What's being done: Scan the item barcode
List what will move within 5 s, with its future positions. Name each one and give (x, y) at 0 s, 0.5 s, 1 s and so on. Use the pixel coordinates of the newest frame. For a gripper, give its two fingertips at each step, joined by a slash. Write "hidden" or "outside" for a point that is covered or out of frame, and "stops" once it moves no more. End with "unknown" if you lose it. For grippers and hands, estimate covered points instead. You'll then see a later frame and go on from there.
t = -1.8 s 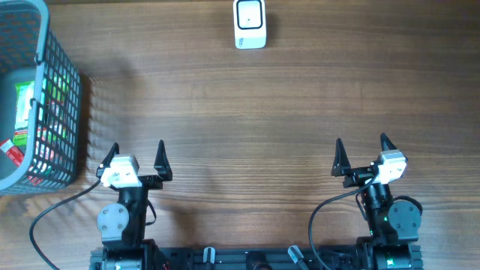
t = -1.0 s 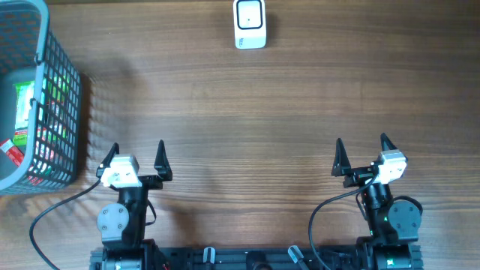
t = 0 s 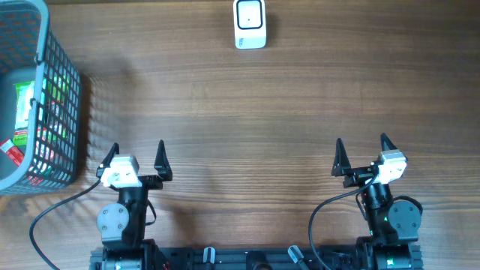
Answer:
robot's left gripper: (119, 144)/(159, 141) (119, 144)/(159, 141) (119, 144)/(159, 141) (119, 144)/(159, 141) (119, 144)/(159, 141) (119, 144)/(159, 141) (119, 144)/(159, 141) (137, 138)/(176, 145) (81, 104)/(135, 99) outside/(8, 51) outside

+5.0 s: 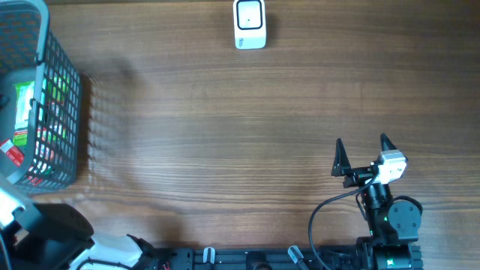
small green and white box: (42, 164) (42, 164) (41, 161) (41, 159) hidden hidden (215, 104) (248, 124) (258, 131) stops
small pink-red pack: (45, 151) (45, 151) (45, 151) (45, 151) hidden hidden (229, 108) (261, 130) (271, 137) stops
robot's left gripper: outside (11, 157)/(41, 127) (36, 164)/(59, 139) (42, 160)/(57, 143) outside/(2, 114) (25, 46)/(46, 35) (222, 100)/(238, 100) (253, 129)/(279, 130) (249, 103)/(276, 104) (228, 123)/(228, 123) (250, 145)/(251, 145)

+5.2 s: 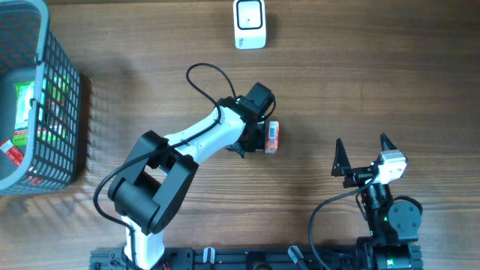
long red sachet: (20, 161) (20, 161) (20, 161) (20, 161) (20, 161) (20, 161) (21, 160) (18, 143) (9, 104) (108, 76) (223, 124)
robot's left gripper: (250, 146)/(251, 146) (252, 137)/(252, 137) (223, 118)/(231, 118) outside outside/(10, 129) (15, 173)/(36, 143) (21, 173)/(37, 151) (25, 164)/(28, 161) outside (114, 61)/(114, 61) (234, 142)/(234, 142)

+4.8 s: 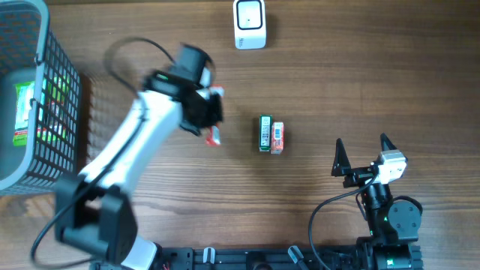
long red sachet: (215, 116) (236, 137) (240, 141) (240, 141) (240, 141) (246, 140) stops
robot's left gripper: (215, 121)/(215, 121) (221, 143)/(244, 140) (244, 143)/(244, 143) (240, 150)/(241, 150) (237, 144)/(237, 144) (236, 151)/(246, 151) (238, 145)/(238, 145) (236, 133)/(236, 133) (240, 125)/(241, 125) (110, 39)/(150, 24) outside

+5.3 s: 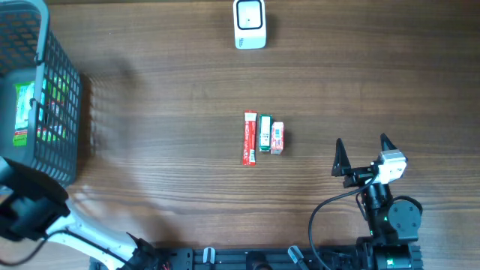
green snack bag: (40, 112) (40, 112) (40, 112) (40, 112) (38, 112) (36, 113) (35, 113) (40, 110) (45, 108) (55, 103) (70, 89)
light teal packet: (31, 104) (31, 104) (31, 104) (31, 104) (30, 104) (28, 104) (28, 104) (30, 102) (33, 101) (40, 95) (44, 76)
robot's left gripper: outside/(0, 75) (11, 111)/(42, 95) (22, 113)/(52, 101) (21, 113)/(52, 101) (17, 115)/(49, 103) (3, 112)/(38, 98) (7, 125)/(38, 109) (23, 118)/(38, 110) (29, 114)/(51, 99) (50, 106)/(56, 103) (9, 68)/(10, 67)

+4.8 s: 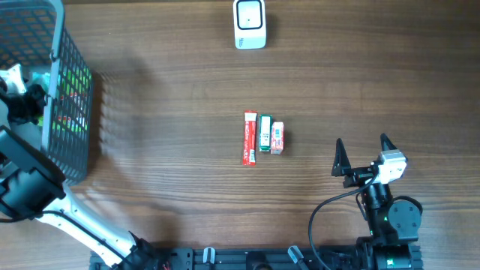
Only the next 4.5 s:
green snack bag: (61, 100) (84, 73) (165, 100) (199, 126) (219, 141) stops
light teal packet: (45, 92) (41, 52) (150, 60) (184, 99) (205, 122) stops
gray plastic basket: (43, 95) (43, 95) (43, 95) (43, 95) (43, 95) (43, 95) (39, 96) (35, 97) stops
robot's left gripper: (52, 100)/(53, 100) outside (152, 74)/(154, 74) (208, 132)/(211, 131) (186, 125)/(213, 117) (126, 129)/(126, 129) (78, 134)/(78, 134) (107, 105)/(107, 105) (82, 57)/(82, 57) (60, 49)/(60, 49)

